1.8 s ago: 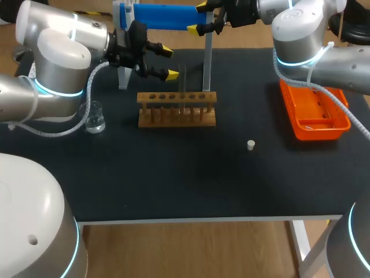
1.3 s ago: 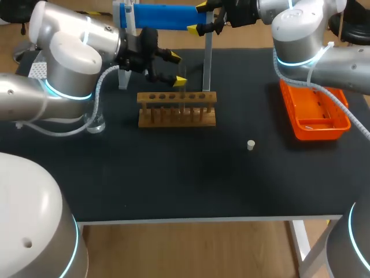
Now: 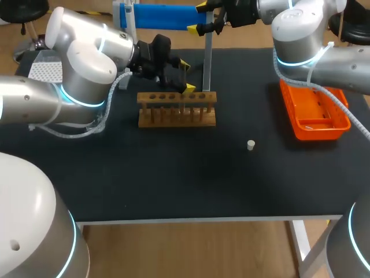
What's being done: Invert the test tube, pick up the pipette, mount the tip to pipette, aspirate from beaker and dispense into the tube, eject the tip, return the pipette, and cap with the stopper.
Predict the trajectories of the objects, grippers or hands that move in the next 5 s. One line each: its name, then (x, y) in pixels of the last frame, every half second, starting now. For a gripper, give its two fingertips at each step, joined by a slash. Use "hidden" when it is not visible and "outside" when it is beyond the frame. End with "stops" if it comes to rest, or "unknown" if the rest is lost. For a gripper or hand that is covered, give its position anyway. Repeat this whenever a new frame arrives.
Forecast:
robot's right gripper: (186, 29)/(194, 11) (186, 29)/(194, 11) (186, 29)/(194, 11) (186, 29)/(194, 11) (187, 28)/(195, 10) (212, 39)/(218, 19) (243, 76)/(249, 57) (252, 89)/(259, 68) (252, 92)/(258, 71) (261, 121)/(268, 100) (255, 140)/(262, 119)

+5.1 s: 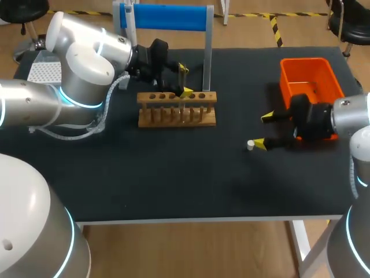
small white stopper: (251, 145) (251, 145) (251, 145) (251, 145) (251, 145) (251, 145) (251, 145) (250, 143) (248, 139) (246, 135) (245, 124)
robot's right gripper: (253, 142)/(260, 121) (251, 146)/(256, 132) (250, 148)/(255, 135) (249, 148)/(253, 137) (247, 149)/(252, 137) (246, 149)/(251, 138) (246, 149)/(250, 140) (245, 149)/(249, 140) (246, 147)/(249, 141) (246, 145)/(247, 142) (238, 110)/(239, 106)

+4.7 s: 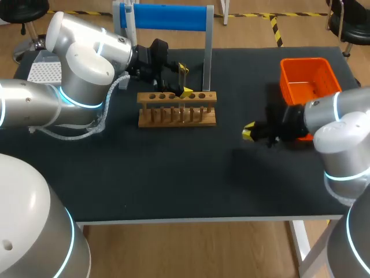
small white stopper: (246, 134) (245, 118) (244, 102) (240, 86) (221, 73) (203, 63) (191, 58) (189, 58) stops
robot's right gripper: (242, 136)/(244, 132) (234, 93)/(236, 89) (239, 89)/(240, 85) (237, 89)/(238, 85) (216, 73)/(217, 69) (198, 64)/(198, 60) (187, 60)/(187, 56) stops

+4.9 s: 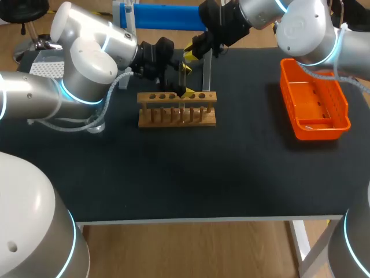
small white stopper: (187, 57) (186, 59) (185, 61) (184, 63) stops
robot's right gripper: (184, 58)/(184, 54) (182, 60)/(182, 56) (181, 62)/(181, 58) (181, 65)/(181, 61) (180, 61)/(180, 58) (178, 63)/(178, 59) (177, 64)/(177, 61) (177, 63)/(178, 59) (178, 62)/(178, 58) (178, 64)/(179, 60) (178, 65)/(179, 61)

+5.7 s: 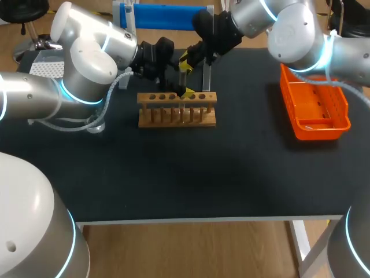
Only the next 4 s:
robot's right gripper: (179, 68)/(180, 64) (181, 72)/(183, 59) (188, 71)/(190, 52) (190, 62)/(190, 54) (186, 56)/(186, 55) (179, 56)/(179, 56) (178, 61)/(178, 61) (179, 54)/(179, 54) (197, 59)/(198, 45)

